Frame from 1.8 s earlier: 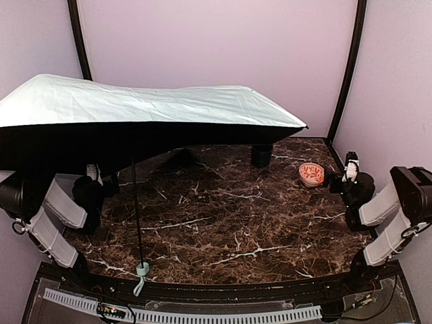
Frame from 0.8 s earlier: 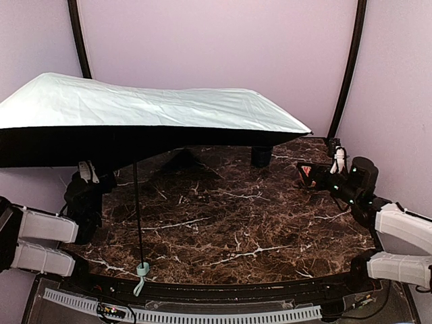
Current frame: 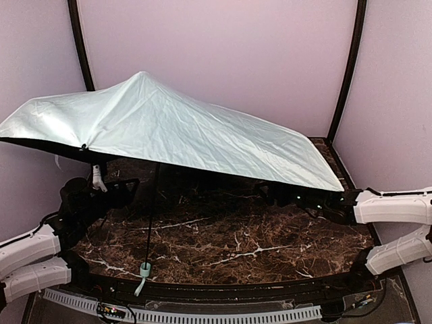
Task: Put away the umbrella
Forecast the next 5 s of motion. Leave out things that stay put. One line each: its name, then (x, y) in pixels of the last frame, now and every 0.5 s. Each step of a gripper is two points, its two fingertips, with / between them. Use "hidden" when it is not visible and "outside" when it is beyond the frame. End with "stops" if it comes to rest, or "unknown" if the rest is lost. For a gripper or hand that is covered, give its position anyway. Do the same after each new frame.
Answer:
mint green umbrella: (161, 138) (155, 140) (149, 142) (141, 142) (135, 140) (143, 137) (162, 129) (174, 148) (177, 155) (181, 160) (186, 171)
robot's left gripper: (125, 183)/(139, 181) (161, 199)/(175, 210) (140, 179)/(156, 185) (120, 168)/(136, 168) (153, 181)/(161, 184) (164, 174)/(165, 174) (189, 149)/(190, 149) (195, 154)/(196, 155) (198, 158)/(199, 159) (201, 163)/(202, 164) (202, 166)/(204, 171)
robot's right gripper: (255, 186)/(272, 182) (246, 180)/(263, 174) (242, 181)/(259, 175) (240, 183)/(256, 176) (239, 183)/(256, 176) (244, 185)/(258, 177) (226, 187)/(238, 173) (179, 120)/(190, 114) (173, 116)/(181, 112) (172, 113)/(176, 111) (175, 113)/(176, 112)

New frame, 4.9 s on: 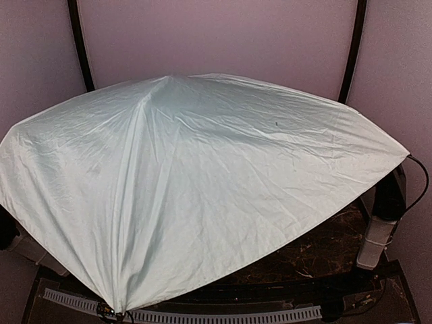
mint green umbrella: (185, 174) (192, 152) (198, 122) (205, 92) (209, 74) (210, 73) (209, 83) (208, 125) (207, 160) (212, 156) (216, 151)
robot's left gripper: (202, 164)/(203, 166) (200, 192)/(205, 203) (201, 194)/(205, 201) (208, 202)/(208, 203) (215, 204)/(215, 205) (215, 204)/(216, 205) (215, 203)/(215, 204) (203, 205)/(204, 207) (200, 212)/(200, 213) (201, 196)/(202, 197) (202, 190)/(203, 191)
robot's right gripper: (174, 112)/(175, 111) (187, 97)/(188, 97) (199, 75)/(201, 75) (205, 76)/(210, 77) (211, 67)/(218, 70) (211, 69)/(214, 70) (210, 71)/(212, 72) (201, 85)/(204, 84) (200, 98)/(203, 97) (198, 115)/(202, 113) (195, 124)/(196, 124)

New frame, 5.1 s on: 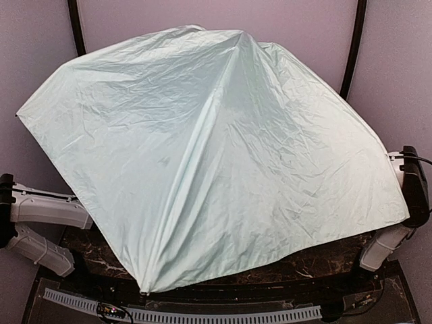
mint green umbrella: (216, 150) (240, 148) (264, 146) (269, 171) (240, 178) (247, 174) (258, 176) (268, 174) (278, 164) (281, 161) (277, 144)
robot's left gripper: (203, 188)/(204, 190) (181, 176)/(192, 194) (134, 162)/(149, 161) (146, 102)/(153, 111) (188, 102)/(190, 118) (204, 86)/(216, 106) (154, 104)/(177, 118) (136, 86)/(148, 107) (129, 106)/(145, 134) (146, 135)/(147, 136) (157, 103)/(157, 103)
robot's right gripper: (194, 123)/(195, 122) (222, 106)/(223, 105) (254, 80)/(255, 79) (239, 143)/(240, 141) (198, 159)/(198, 157) (195, 146)/(195, 144) (227, 150)/(227, 149) (234, 141)/(235, 140) (249, 129)/(250, 128) (254, 124)/(254, 123) (241, 117)/(242, 116)

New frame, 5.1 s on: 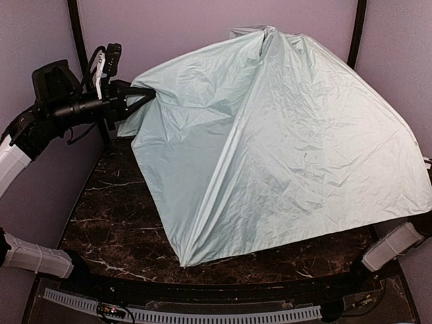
mint green umbrella: (277, 142) (271, 124) (273, 122) (282, 140) (286, 159) (286, 169) (273, 163) (249, 165) (212, 149) (182, 139) (198, 167)
robot's left gripper: (158, 94)/(158, 95) (196, 93)/(196, 93) (208, 123)/(213, 133) (169, 107)/(174, 138) (168, 72)/(187, 89) (203, 85)/(214, 103) (211, 90)/(215, 100) (202, 107)/(202, 108) (161, 98)/(162, 99) (140, 93)/(141, 94) (168, 115)/(169, 116)
robot's right gripper: (238, 114)/(239, 113) (223, 129)/(225, 128) (223, 141)/(224, 140) (237, 134)/(237, 133) (238, 139)/(238, 138) (212, 156)/(212, 154) (201, 150)/(201, 148) (213, 169)/(216, 157) (246, 184)/(255, 163) (312, 130)/(339, 128) (253, 131)/(268, 103)

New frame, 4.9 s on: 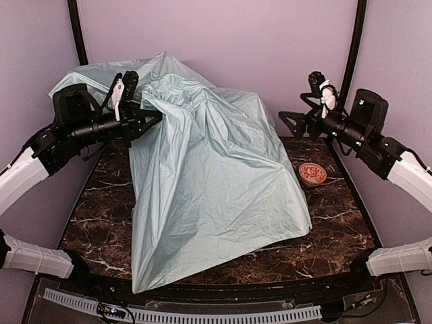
mint green umbrella: (197, 165) (200, 175) (207, 181) (232, 157) (254, 134) (253, 136) (246, 146) (242, 156) (247, 148) (252, 136) (259, 158)
robot's left gripper: (162, 113)/(163, 114) (198, 137)/(198, 139) (196, 121)/(201, 135) (145, 87)/(164, 105) (161, 111)/(169, 144) (169, 147)/(171, 152) (183, 101)/(184, 101) (211, 99)/(211, 99) (201, 92)/(212, 109) (170, 90)/(185, 113) (136, 90)/(147, 118)
robot's right gripper: (279, 115)/(300, 97) (209, 150)/(213, 119) (211, 136)/(212, 128) (239, 113)/(240, 113) (265, 88)/(265, 88) (266, 88)/(266, 88) (227, 105)/(227, 104) (213, 111)/(213, 111) (218, 112)/(219, 111) (242, 108)/(242, 108) (258, 124)/(258, 124)

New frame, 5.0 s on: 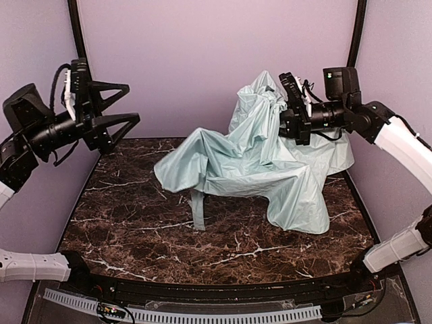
mint green umbrella: (260, 159) (267, 172) (267, 170) (257, 161) (237, 165) (212, 166) (199, 183) (201, 207) stops
robot's left gripper: (131, 88)/(141, 117) (175, 116)/(185, 135) (223, 157)/(219, 176) (215, 167)/(215, 169) (198, 165)/(198, 167) (177, 160)/(178, 162) (168, 161)/(169, 163) (184, 200)/(185, 216) (168, 155)/(178, 179) (160, 193)/(168, 205) (170, 197)/(171, 197)
robot's right gripper: (259, 125)/(259, 124) (265, 140)/(264, 139) (263, 145)/(263, 144) (260, 128)/(260, 127) (246, 146)/(246, 138) (262, 168)/(274, 153) (265, 167)/(278, 155) (245, 178)/(258, 170) (231, 179)/(244, 174) (229, 173)/(240, 168) (227, 178)/(232, 176)

